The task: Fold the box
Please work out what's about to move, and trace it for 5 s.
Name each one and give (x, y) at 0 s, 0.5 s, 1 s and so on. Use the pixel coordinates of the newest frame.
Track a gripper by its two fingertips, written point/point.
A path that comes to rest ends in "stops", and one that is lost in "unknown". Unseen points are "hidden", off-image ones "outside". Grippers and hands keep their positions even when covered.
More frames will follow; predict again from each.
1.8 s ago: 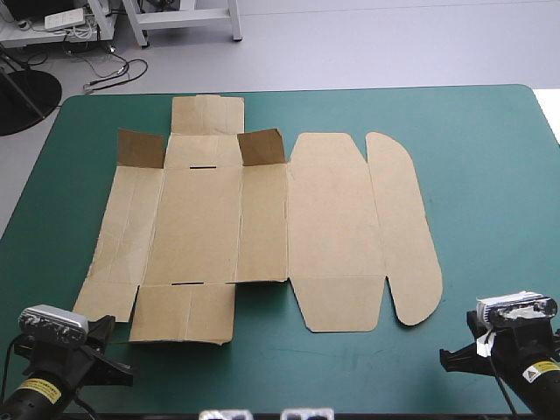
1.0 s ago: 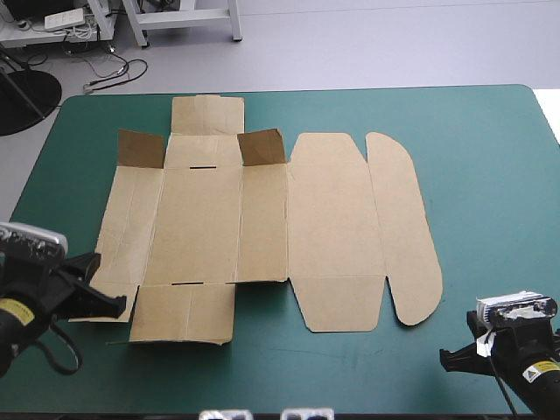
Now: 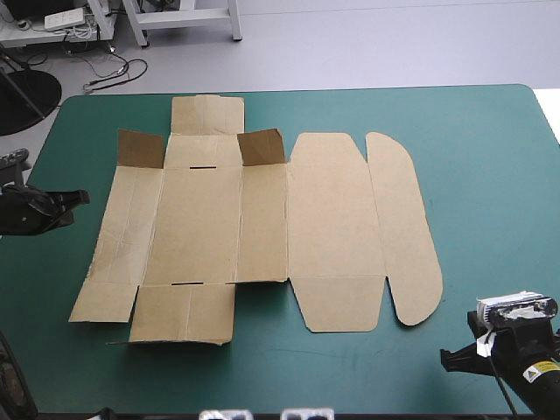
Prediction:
brown cardboard box: (259, 227) (259, 227) (259, 227) (259, 227) (261, 226) (274, 223) (289, 220) (315, 243) (335, 267) (335, 279) (333, 282)
left gripper: (87, 197)/(72, 218) (93, 220)/(71, 237) (99, 242)/(70, 256) (111, 248)/(93, 262) (140, 239)/(118, 253) (151, 243)/(140, 249) (168, 195)/(162, 197) (216, 192)/(205, 132) (262, 200)/(249, 95) (283, 203)/(279, 113) (287, 198)/(288, 135)
right gripper: (442, 359)/(470, 316) (443, 359)/(471, 316) (444, 359)/(472, 316) (444, 358)/(473, 316) (444, 357)/(473, 316) (444, 357)/(473, 316) (444, 357)/(473, 316) (443, 355)/(471, 315) (447, 344)/(476, 302) (462, 275)/(493, 239) (464, 181)/(490, 168)

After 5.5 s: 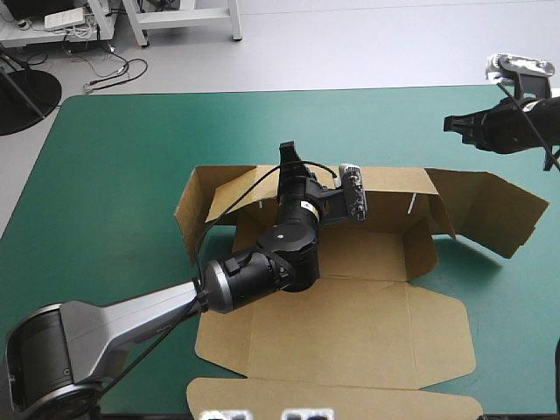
brown cardboard box: (337, 283) (336, 283) (333, 285) (327, 287) (323, 286) stops
left gripper: (290, 201)/(287, 144) (288, 203)/(286, 147) (287, 205)/(284, 152) (286, 209)/(282, 159) (288, 210)/(284, 160) (289, 210)/(285, 160) (289, 209)/(286, 159) (290, 209)/(288, 159) (292, 208)/(290, 159) (296, 203)/(295, 166) (304, 193)/(304, 173)
right gripper: (445, 123)/(463, 137) (438, 144)/(457, 163) (436, 166)/(456, 185) (430, 185)/(447, 200) (422, 207)/(440, 219) (416, 219)/(431, 235) (410, 231)/(421, 250) (407, 236)/(414, 258) (413, 225)/(412, 248) stops

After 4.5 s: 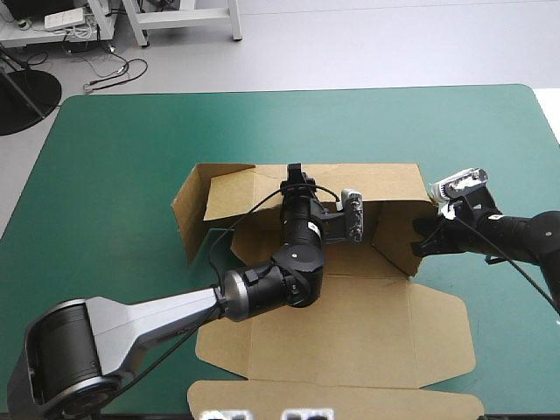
left gripper: (296, 204)/(294, 165) (303, 194)/(303, 172) (309, 181)/(297, 172) (299, 165)/(262, 152) (249, 155)/(210, 142) (180, 150)/(155, 143) (111, 144)/(99, 144) (110, 149)/(100, 150) (120, 155)/(109, 157) (122, 155)/(112, 158) (111, 148)/(99, 164)
right gripper: (414, 226)/(412, 249) (416, 226)/(413, 249) (418, 225)/(414, 247) (419, 224)/(415, 246) (410, 219)/(411, 237) (397, 212)/(405, 224) (383, 204)/(399, 212) (376, 190)/(393, 200) (370, 176)/(388, 188) (359, 191)/(379, 208) (363, 177)/(380, 194)

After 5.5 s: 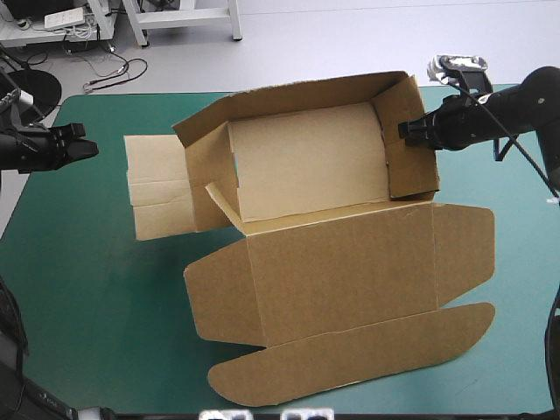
brown cardboard box: (322, 230) (298, 209) (300, 186) (305, 192) (298, 194) (298, 187) (304, 187) (314, 188) (320, 176) (318, 179) (307, 186)
left gripper: (83, 129)/(97, 150) (98, 112)/(119, 132) (136, 97)/(161, 118) (157, 99)/(188, 117) (167, 103)/(200, 117) (200, 109)/(209, 115) (215, 112)/(217, 117) (225, 115)/(226, 119) (226, 115)/(227, 119) (227, 117)/(227, 122) (228, 120)/(225, 124)
right gripper: (400, 130)/(409, 140) (404, 114)/(413, 119) (404, 99)/(412, 106) (388, 100)/(396, 109) (371, 100)/(380, 109) (370, 94)/(380, 104) (372, 93)/(381, 102) (375, 92)/(384, 100) (379, 81)/(390, 88) (379, 85)/(391, 93) (371, 90)/(382, 100)

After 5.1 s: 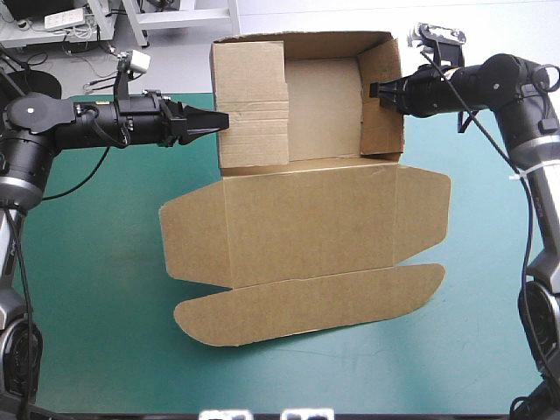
brown cardboard box: (305, 187) (293, 190) (280, 209) (293, 249) (294, 293) (292, 300) stops
left gripper: (228, 120)/(225, 124) (216, 124)/(210, 129) (202, 133)/(193, 137) (227, 160)/(215, 169) (256, 194)/(229, 207) (262, 204)/(232, 218) (263, 210)/(237, 223) (267, 203)/(247, 214) (257, 162)/(239, 161) (222, 151)/(199, 132) (187, 236)/(165, 206)
right gripper: (370, 90)/(381, 101) (360, 97)/(370, 108) (338, 114)/(353, 123) (340, 148)/(366, 161) (342, 197)/(370, 216) (339, 207)/(365, 226) (337, 206)/(360, 223) (338, 191)/(357, 205) (345, 164)/(367, 177) (348, 179)/(371, 196) (344, 202)/(370, 221)

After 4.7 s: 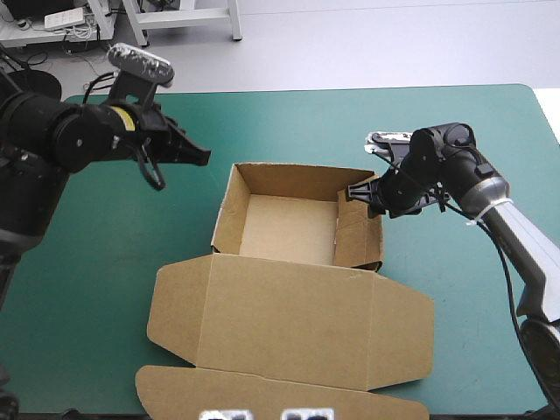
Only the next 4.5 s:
brown cardboard box: (291, 299) (291, 299) (324, 285) (411, 267) (467, 260) stops
left gripper: (208, 157)/(182, 134) (176, 277)/(156, 243) (145, 347)/(130, 301) (122, 369)/(102, 316) (115, 365)/(90, 311) (115, 366)/(90, 314) (117, 366)/(93, 312) (125, 378)/(105, 322) (137, 402)/(127, 336) (141, 403)/(132, 335)
right gripper: (347, 192)/(370, 213) (342, 206)/(369, 225) (371, 182)/(399, 202) (475, 168)/(497, 193) (541, 173)/(558, 198) (539, 176)/(555, 204) (534, 162)/(551, 191) (481, 233)/(504, 227) (453, 346)/(484, 311) (452, 363)/(487, 321)

